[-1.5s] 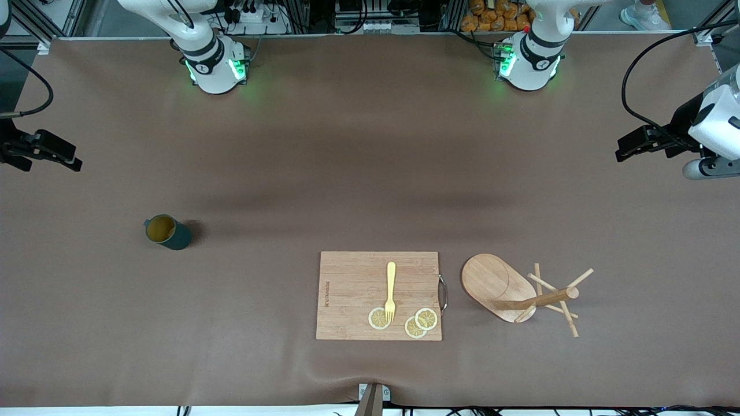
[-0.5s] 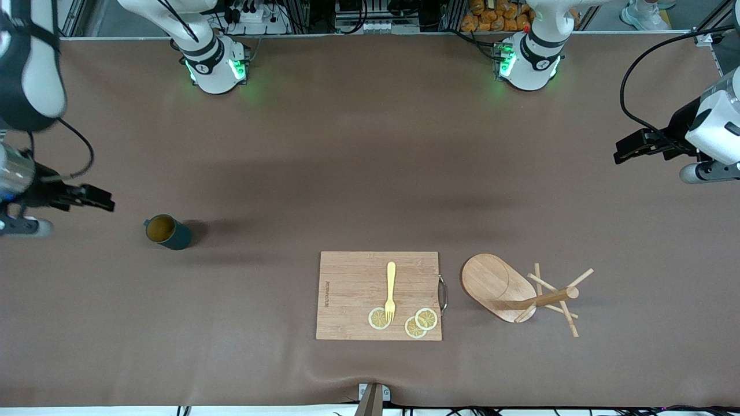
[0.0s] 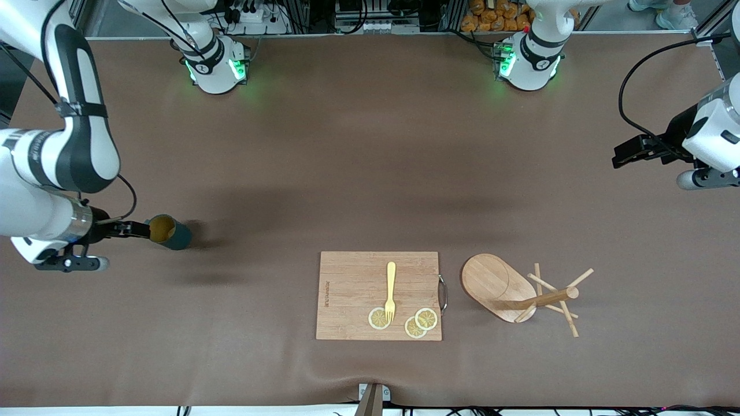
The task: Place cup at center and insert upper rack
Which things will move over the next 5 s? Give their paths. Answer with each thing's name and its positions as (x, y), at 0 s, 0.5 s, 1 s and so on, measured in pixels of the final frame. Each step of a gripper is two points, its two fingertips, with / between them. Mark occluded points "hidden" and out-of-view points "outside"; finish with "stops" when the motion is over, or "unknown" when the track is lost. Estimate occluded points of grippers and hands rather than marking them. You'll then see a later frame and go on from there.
dark teal mug: (169, 232) (169, 232) (169, 232) (169, 232) (170, 233) (172, 232) (183, 236) (199, 240) (257, 225) (319, 191) (355, 163)
robot's right gripper: (111, 233)/(147, 234) (139, 239)/(171, 239) (148, 230)/(179, 231) (153, 225)/(184, 226) (163, 223)/(191, 225) (175, 225)/(184, 226) (177, 226)/(179, 226) (204, 231)/(206, 231) (261, 213)/(262, 213) (328, 172)/(329, 171) (369, 143)/(370, 142)

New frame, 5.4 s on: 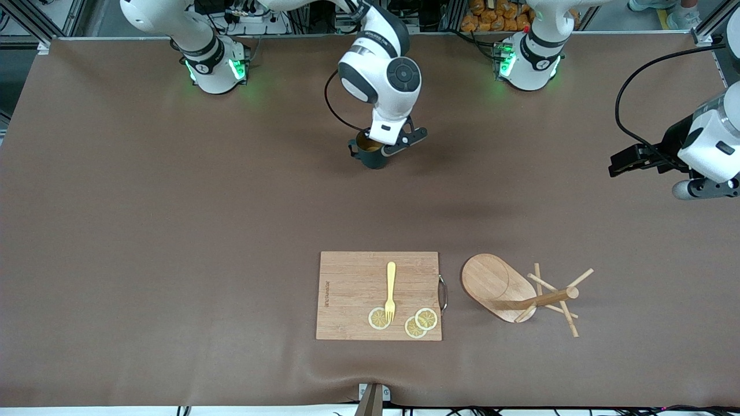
robot's left gripper: (612, 173)/(656, 170) (606, 174)/(649, 168) (609, 175)/(653, 168) (585, 175)/(626, 161) (515, 163)/(548, 137) (436, 148)/(461, 116) (386, 148)/(404, 117) (358, 145)/(372, 116) (344, 144)/(358, 119) (348, 154)/(361, 130) (352, 155)/(363, 130)
robot's right gripper: (381, 136)/(382, 135) (386, 135)/(387, 134) (380, 139)/(395, 131) (375, 156)/(405, 145) (310, 168)/(347, 161) (168, 189)/(205, 188) (68, 200)/(112, 198) (56, 205)/(101, 203) (56, 204)/(101, 203) (60, 203)/(104, 202) (50, 201)/(92, 202)

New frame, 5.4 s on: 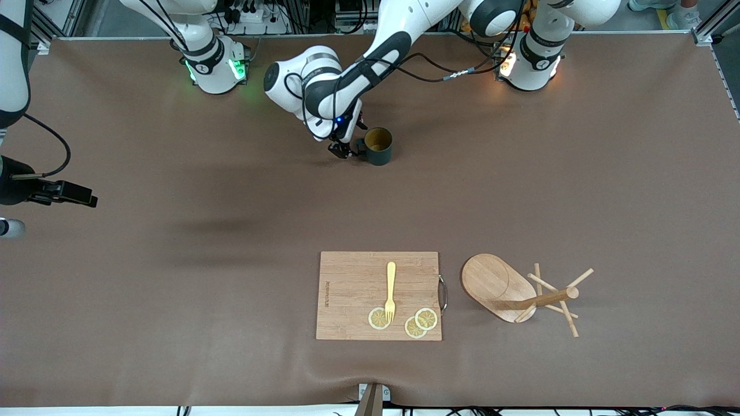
dark teal mug: (377, 147) (379, 148) (375, 149) (371, 158) (379, 182) (411, 211) (466, 244) (511, 266) (517, 270) (517, 276) (520, 280)
robot's left gripper: (355, 153)/(364, 128) (363, 148)/(366, 136) (362, 146)/(364, 140) (352, 150)/(354, 144) (352, 172)/(354, 165) (393, 205)/(395, 196) (465, 244)/(465, 233) (525, 256)/(524, 245) (533, 258)/(532, 249) (529, 265)/(528, 256) (536, 270)/(534, 262)

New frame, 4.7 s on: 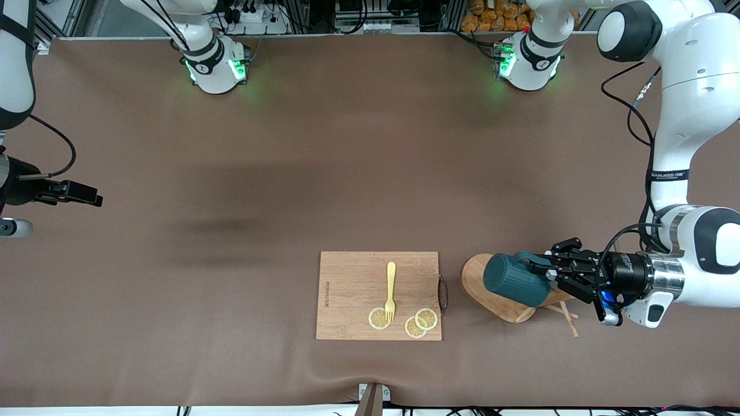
robot's left gripper: (532, 268)/(530, 260) (537, 270)/(535, 262) (537, 271)/(536, 262) (538, 271)/(536, 262) (538, 272)/(537, 263) (539, 274)/(538, 265) (544, 280)/(540, 262) (561, 287)/(552, 250) (569, 253)/(578, 224) (591, 207)/(626, 184) (648, 166)/(696, 158)
robot's right gripper: (58, 200)/(99, 201) (58, 200)/(99, 201) (59, 200)/(100, 201) (59, 200)/(100, 201) (59, 200)/(100, 201) (59, 200)/(100, 201) (52, 204)/(95, 205) (33, 198)/(78, 198) (32, 190)/(78, 191) (32, 188)/(78, 189) (39, 187)/(86, 188)

